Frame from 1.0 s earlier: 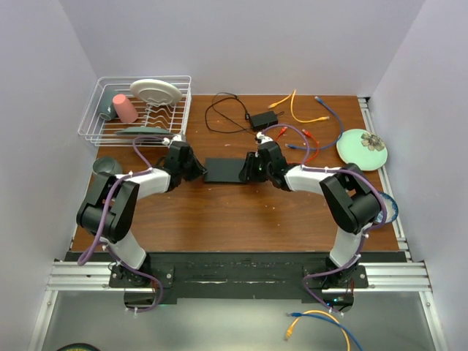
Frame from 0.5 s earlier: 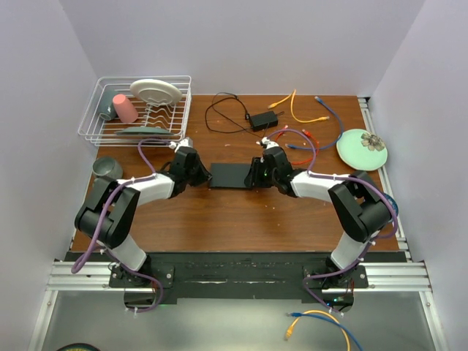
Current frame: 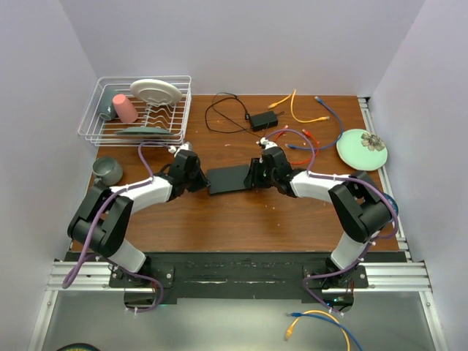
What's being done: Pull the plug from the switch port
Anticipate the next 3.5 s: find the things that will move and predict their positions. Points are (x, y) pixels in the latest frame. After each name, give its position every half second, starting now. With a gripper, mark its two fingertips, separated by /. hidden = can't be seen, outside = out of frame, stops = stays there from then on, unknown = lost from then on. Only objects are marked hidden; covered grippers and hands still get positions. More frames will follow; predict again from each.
robot's left gripper: (208, 183)/(209, 183) (209, 183)/(210, 182) (211, 178)/(212, 178) (206, 171)/(209, 170) (204, 157)/(207, 156) (210, 158)/(214, 158) (186, 158)/(208, 157) (180, 172)/(203, 169)
robot's right gripper: (245, 182)/(252, 182) (246, 183)/(253, 183) (247, 183)/(254, 183) (250, 181)/(259, 181) (254, 148)/(267, 147) (257, 156)/(281, 150) (263, 151)/(290, 148) (265, 156)/(291, 156)

